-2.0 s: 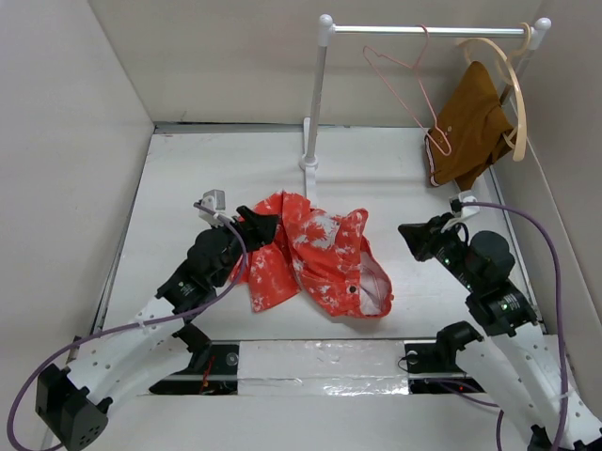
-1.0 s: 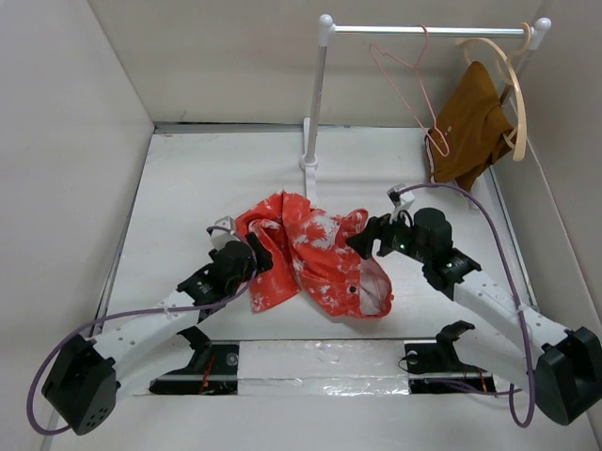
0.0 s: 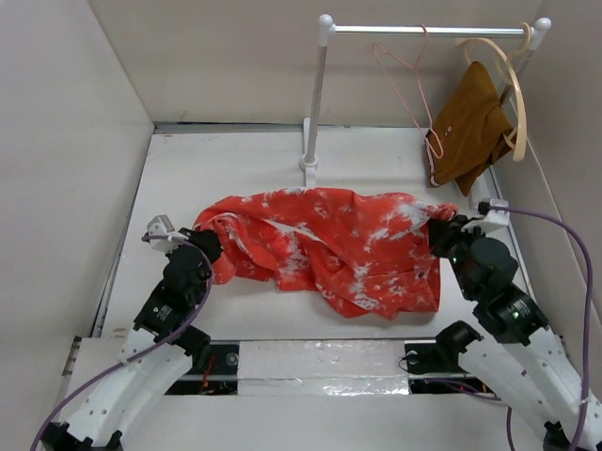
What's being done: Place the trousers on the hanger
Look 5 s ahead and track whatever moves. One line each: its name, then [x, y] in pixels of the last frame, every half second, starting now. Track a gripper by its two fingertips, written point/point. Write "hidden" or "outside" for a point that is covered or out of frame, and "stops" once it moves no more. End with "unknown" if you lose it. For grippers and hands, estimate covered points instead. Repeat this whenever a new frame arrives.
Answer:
red and white tie-dye trousers: [337, 245] [361, 251] [369, 253] [368, 253] [367, 253] [372, 253] [376, 253] [378, 251] [374, 248] [360, 244] [355, 248]
robot's left gripper: [211, 231]/[213, 229] [203, 254]/[227, 233] [203, 255]/[224, 233] [196, 230]/[215, 208] [197, 233]/[217, 212] [210, 248]/[231, 228] [212, 277]/[227, 259] [224, 263]/[226, 261] [184, 197]/[186, 195] [148, 189]/[151, 184] [159, 237]/[171, 212]
robot's right gripper: [431, 218]/[432, 218] [451, 204]/[462, 213] [405, 208]/[405, 208] [263, 242]/[280, 224] [248, 245]/[248, 245] [323, 289]/[323, 289] [334, 287]/[334, 287] [343, 266]/[343, 266] [333, 282]/[333, 282] [321, 294]/[321, 294] [321, 294]/[321, 294]

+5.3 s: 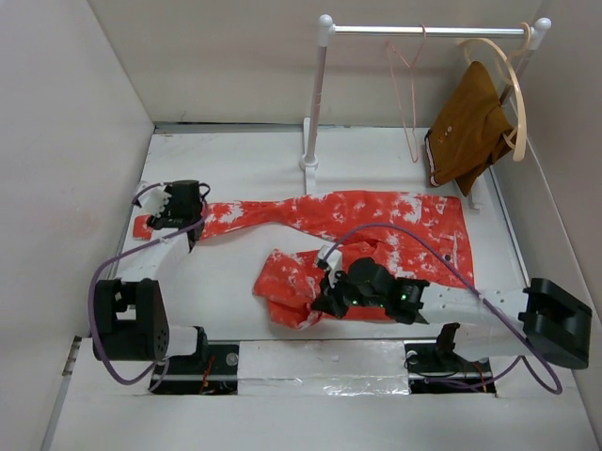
red and white tie-dye trousers: [352, 251] [341, 255] [340, 256] [341, 256] [343, 257] [346, 264] stops
robot's left gripper: [176, 224]/[186, 206] [233, 224]/[249, 212] [277, 238]/[298, 233] [340, 238]/[365, 243] [362, 251]/[365, 251] [380, 271]/[383, 272] [382, 277]/[385, 278] [382, 278]/[397, 286] [308, 210]/[327, 206] [202, 212]/[207, 202] [146, 244]/[149, 234]
robot's right gripper: [310, 307]/[310, 307] [288, 281]/[297, 266] [394, 230]/[419, 236] [443, 223]/[461, 241] [455, 213]/[469, 226] [457, 221]/[473, 233] [470, 236]/[470, 236] [483, 231]/[483, 231] [448, 208]/[448, 208] [371, 253]/[371, 253] [350, 264]/[350, 264]

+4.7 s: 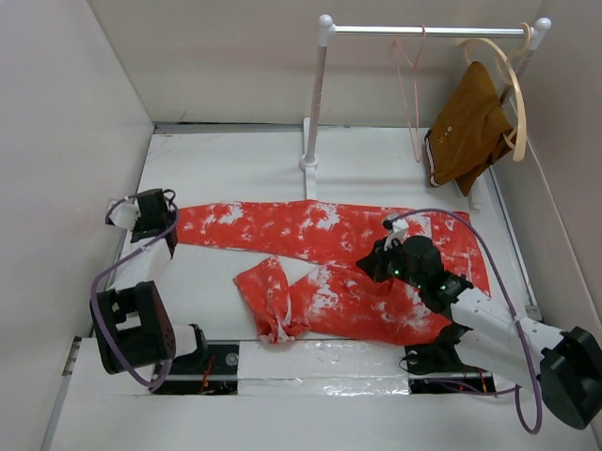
robot's left gripper: [165, 223]/[166, 218] [149, 254]/[154, 239] [158, 239]/[158, 237] [161, 153]/[162, 150] [157, 244]/[163, 233] [158, 236]/[160, 231] [160, 220]/[161, 217] [178, 119]/[180, 116] [154, 219]/[156, 216] [166, 205]/[172, 195] [273, 237]/[281, 235]
robot's right gripper: [355, 262]/[355, 262] [350, 263]/[350, 263] [348, 265]/[348, 265] [346, 264]/[346, 264] [346, 262]/[346, 262] [345, 263]/[345, 263] [345, 263]/[345, 263] [344, 265]/[344, 265] [344, 264]/[344, 264] [333, 271]/[333, 271] [337, 259]/[337, 259]

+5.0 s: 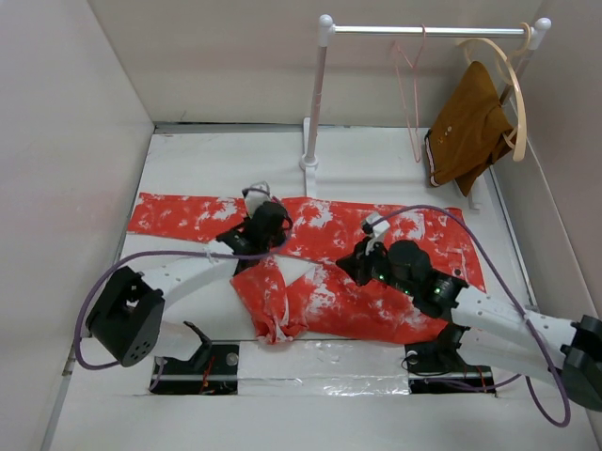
red and white tie-dye trousers: [339, 263] [339, 263] [338, 263] [332, 262] [323, 264] [318, 266] [318, 266] [318, 266] [319, 263] [321, 259] [322, 255]
robot's left gripper: [273, 231]/[280, 229] [268, 263]/[280, 261] [256, 258]/[259, 257] [151, 214]/[152, 211] [116, 230]/[118, 227] [126, 237]/[139, 220] [181, 211]/[195, 201] [190, 201]/[204, 191] [200, 190]/[202, 189] stops
robot's right gripper: [336, 261]/[336, 261] [345, 262]/[347, 261] [352, 257]/[357, 255] [348, 260]/[356, 256] [348, 259]/[362, 252] [375, 244]/[375, 244] [413, 230]/[425, 234] [458, 216]/[470, 229] [456, 213]/[460, 217] [465, 204]/[465, 204] [465, 189]/[473, 199]

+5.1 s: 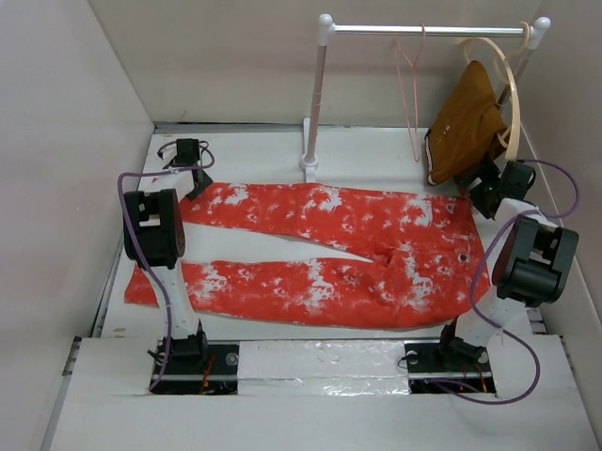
red and white tie-dye trousers: [322, 255] [322, 255] [322, 255] [322, 252] [323, 248] [324, 246] [324, 245] [324, 245] [325, 246] [329, 247] [333, 248]
robot's left gripper: [195, 194]/[203, 187] [194, 153]/[196, 151] [221, 162]/[223, 160] [223, 247]/[225, 245] [221, 249]/[223, 247] [182, 243]/[188, 231] [159, 276]/[162, 260] [151, 267]/[154, 255] [155, 248]/[156, 246] [159, 224]/[160, 222] [185, 216]/[187, 215]
robot's right gripper: [457, 182]/[473, 201] [395, 233]/[398, 235] [287, 281]/[287, 281] [277, 287]/[277, 287] [283, 252]/[283, 252] [273, 274]/[279, 268] [296, 287]/[305, 275] [298, 284]/[307, 271] [323, 260]/[324, 260] [388, 230]/[392, 230] [447, 227]/[462, 240]

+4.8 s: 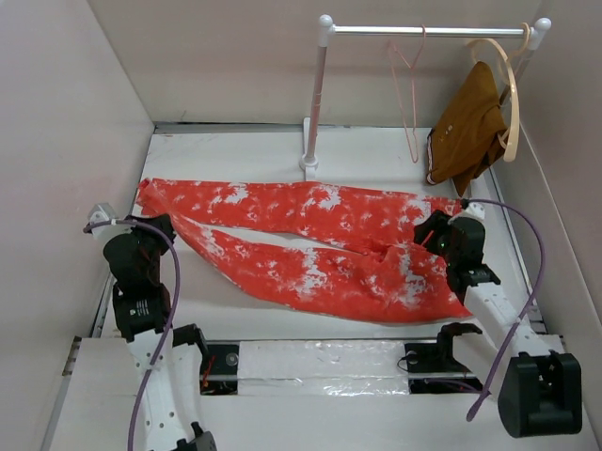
red and white tie-dye trousers: [331, 247] [335, 248] [324, 244] [320, 244] [320, 244] [326, 246] [336, 248] [345, 251] [345, 242] [339, 225] [334, 221]
robot's left gripper: [165, 217]/[166, 215] [197, 220]/[199, 218] [195, 224]/[197, 223] [189, 223]/[192, 222] [202, 225]/[205, 224] [201, 226]/[204, 225] [199, 226]/[202, 225] [192, 217]/[194, 216] [186, 224]/[187, 221] [144, 211]/[146, 209] [144, 209]/[146, 207]
robot's right gripper: [416, 226]/[433, 233] [472, 222]/[483, 236] [446, 217]/[454, 225] [446, 201]/[459, 212] [462, 260]/[471, 275] [456, 274]/[460, 282] [467, 270]/[467, 270] [511, 248]/[511, 248] [493, 230]/[493, 230] [485, 198]/[485, 198] [479, 190]/[479, 190]

